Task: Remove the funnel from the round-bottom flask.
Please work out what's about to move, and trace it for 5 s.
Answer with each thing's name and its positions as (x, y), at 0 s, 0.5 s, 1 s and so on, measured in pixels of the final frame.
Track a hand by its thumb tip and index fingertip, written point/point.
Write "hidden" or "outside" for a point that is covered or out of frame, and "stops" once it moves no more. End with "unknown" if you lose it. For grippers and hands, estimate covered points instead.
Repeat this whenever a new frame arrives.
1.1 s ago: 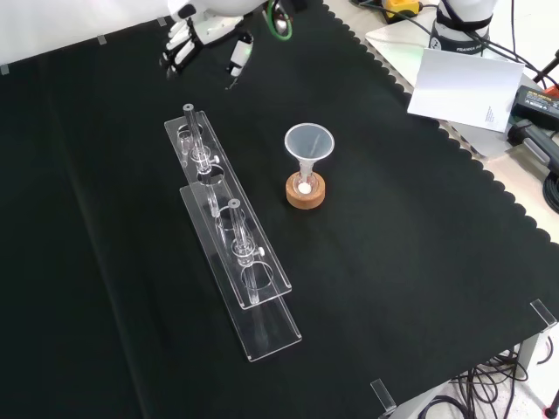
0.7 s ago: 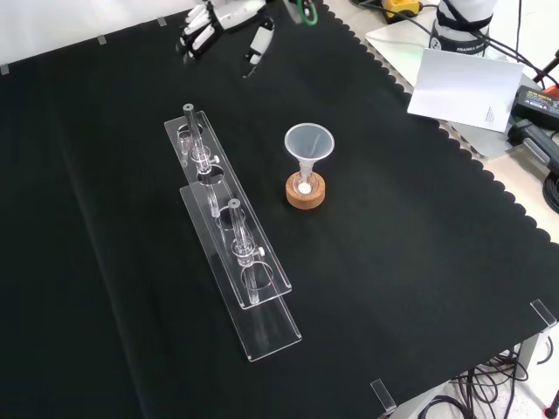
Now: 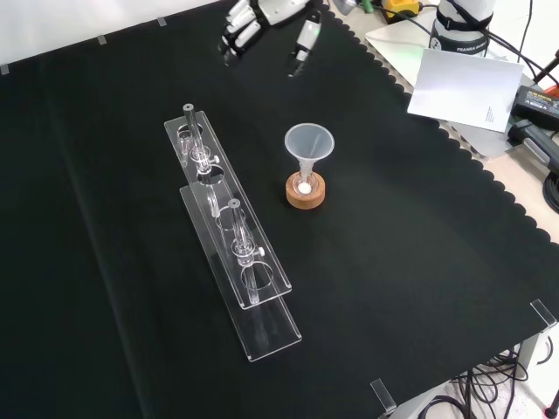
white five-fingered robot hand: (291, 75)/(230, 64) (333, 88)/(266, 81) (362, 101)/(291, 98) (366, 116)/(292, 115) (358, 130)/(285, 131) (352, 141)/(279, 143) (347, 147)/(275, 151) (344, 154)/(273, 159) (340, 156)/(272, 162) (335, 155)/(271, 161) (334, 147)/(273, 150)

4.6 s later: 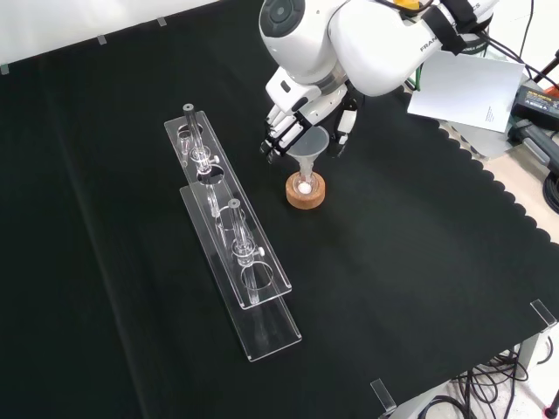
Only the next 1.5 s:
translucent plastic funnel: (305, 147) (308, 134) (311, 122) (314, 113)
white five-fingered robot hand: (334, 155)/(271, 161) (334, 145)/(274, 147) (335, 135)/(277, 134) (335, 127)/(279, 123)

